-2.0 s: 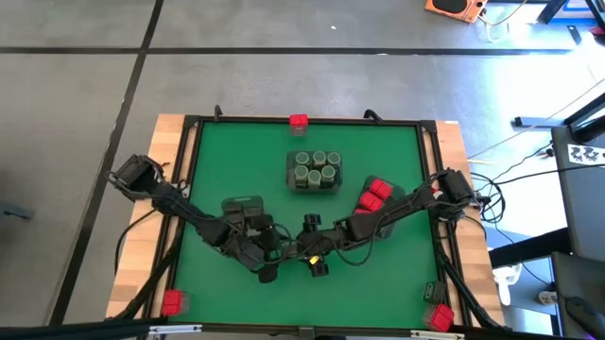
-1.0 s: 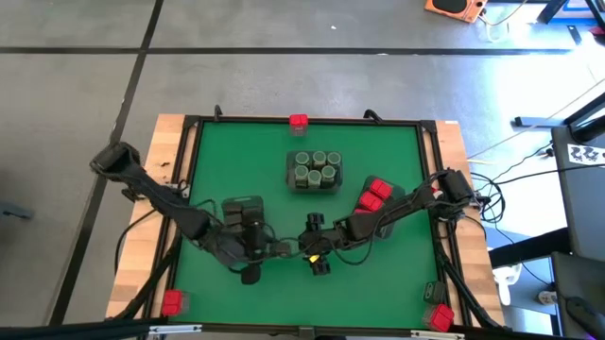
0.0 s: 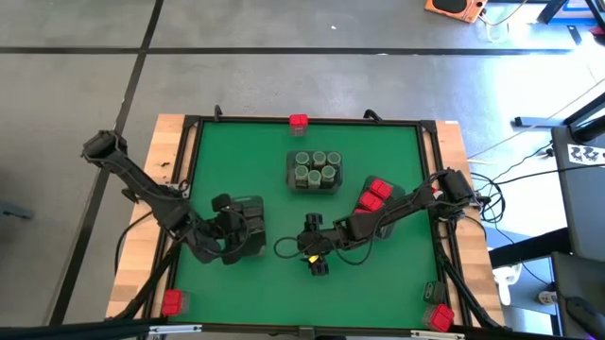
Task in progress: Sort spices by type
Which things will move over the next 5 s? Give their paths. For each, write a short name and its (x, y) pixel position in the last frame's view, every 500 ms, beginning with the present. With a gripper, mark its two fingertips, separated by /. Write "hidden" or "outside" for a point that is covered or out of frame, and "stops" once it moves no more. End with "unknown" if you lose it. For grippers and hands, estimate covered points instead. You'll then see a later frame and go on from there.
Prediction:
robot's left gripper: (253, 221)/(254, 230) (251, 219)/(253, 228) (250, 218)/(253, 230) (255, 227)/(255, 244) (264, 230)/(263, 248) (276, 227)/(277, 245) stops
robot's right gripper: (300, 258)/(299, 237) (301, 261)/(299, 239) (302, 261)/(299, 240) (318, 265)/(315, 245) (361, 296)/(360, 276) (404, 295)/(409, 275) (431, 298)/(437, 278) (430, 297)/(448, 287) (428, 293)/(449, 289) (429, 294)/(449, 290) (421, 286)/(440, 280)

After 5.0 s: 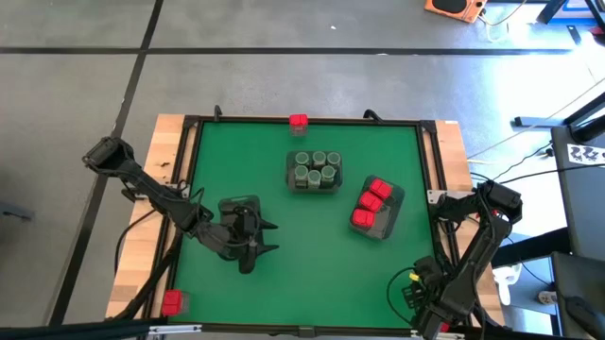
robot's left gripper: (279, 228)/(279, 246) (279, 228)/(280, 246) (279, 228)/(279, 246) (279, 228)/(279, 246) (279, 227)/(280, 245) (279, 228)/(280, 246) (281, 234)/(283, 251) (284, 236)/(286, 253) (297, 232)/(299, 249) (318, 233)/(320, 250) (318, 236)/(319, 249)
robot's right gripper: (421, 286)/(440, 280) (423, 286)/(443, 281) (421, 288)/(441, 284) (416, 288)/(422, 284) (383, 279)/(386, 272) (338, 260)/(339, 252) (318, 242)/(319, 235) (318, 248)/(319, 237) (338, 255)/(338, 234) (353, 258)/(355, 238) (351, 260)/(354, 241)

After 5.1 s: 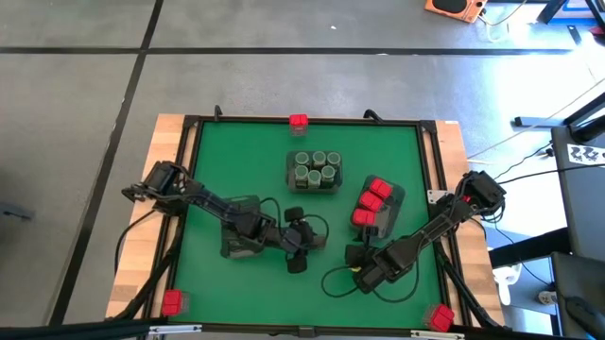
black-lidded spice jar: (317, 243) (303, 244) (264, 235) (232, 236) (230, 236) hidden hidden hidden hidden hidden (229, 237)
robot's left gripper: (317, 236)/(318, 247) (306, 240)/(307, 249) (265, 231)/(266, 241) (251, 233)/(252, 243) (253, 230)/(254, 239) (252, 228)/(253, 237) (248, 231)/(250, 246) (267, 246)/(266, 263) (284, 250)/(284, 267) (293, 259)/(294, 275) (296, 262)/(296, 278)
robot's right gripper: (350, 260)/(353, 241) (348, 261)/(351, 241) (346, 261)/(350, 241) (345, 261)/(349, 241) (345, 260)/(348, 240) (345, 259)/(348, 240) (344, 260)/(348, 240) (340, 269)/(342, 248) (351, 266)/(354, 243) (402, 312)/(407, 290) (433, 335)/(443, 314)

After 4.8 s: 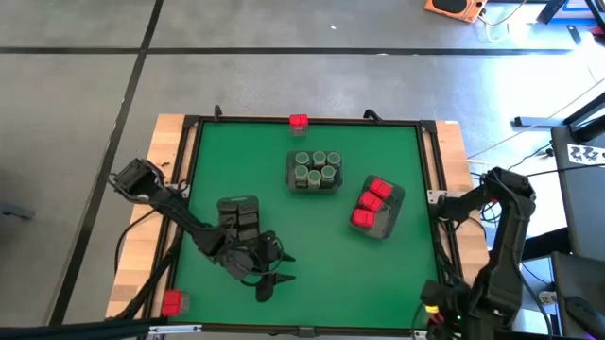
red-lidded spice jar: (439, 317) (439, 317) (439, 317) (437, 317) (429, 316) (412, 308) (390, 291) stops
robot's right gripper: (425, 326)/(434, 306) (443, 330)/(448, 320) (451, 323)/(451, 323) (444, 318)/(444, 317) (437, 315)/(438, 314) (417, 303)/(417, 302) (400, 287)/(400, 286) (413, 298)/(414, 296) (383, 296)/(403, 286) (381, 297)/(403, 286) (375, 292)/(397, 281)

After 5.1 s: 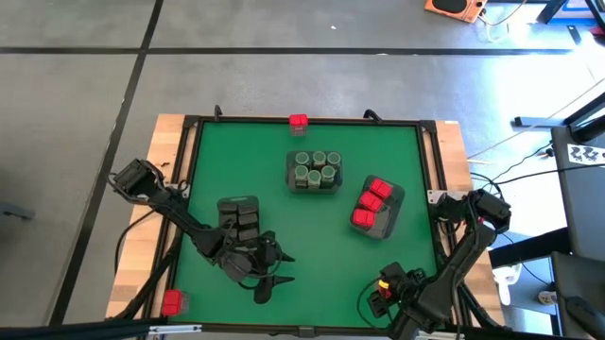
red-lidded spice jar: (389, 287) (386, 285) (390, 274) (381, 236) (387, 212) (393, 199) (395, 194) hidden hidden hidden hidden
robot's left gripper: (295, 262)/(295, 279) (295, 262)/(295, 279) (295, 262)/(295, 279) (298, 254)/(298, 271) (288, 233)/(290, 250) (286, 230)/(287, 246) stops
robot's right gripper: (374, 292)/(396, 280) (376, 287)/(389, 278) (385, 277)/(396, 267) (374, 244)/(385, 232) (388, 215)/(400, 207) (391, 207)/(406, 206) (390, 205)/(404, 209) (390, 201)/(404, 206) (385, 198)/(399, 201) (385, 197)/(403, 200) (376, 195)/(397, 195)

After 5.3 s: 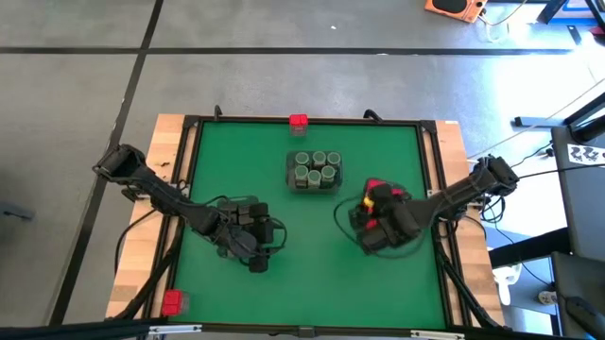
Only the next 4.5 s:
robot's left gripper: (285, 229)/(285, 246) (268, 251)/(262, 268) (242, 276)/(233, 294) (195, 295)/(191, 315) (168, 293)/(177, 307) (170, 292)/(181, 304) (183, 293)/(191, 307) (166, 305)/(170, 322) (169, 303)/(170, 313) (182, 295)/(182, 304)
robot's right gripper: (360, 203)/(380, 198) (331, 244)/(343, 229) (313, 265)/(324, 247) (310, 263)/(321, 246) (303, 256)/(315, 240) stops

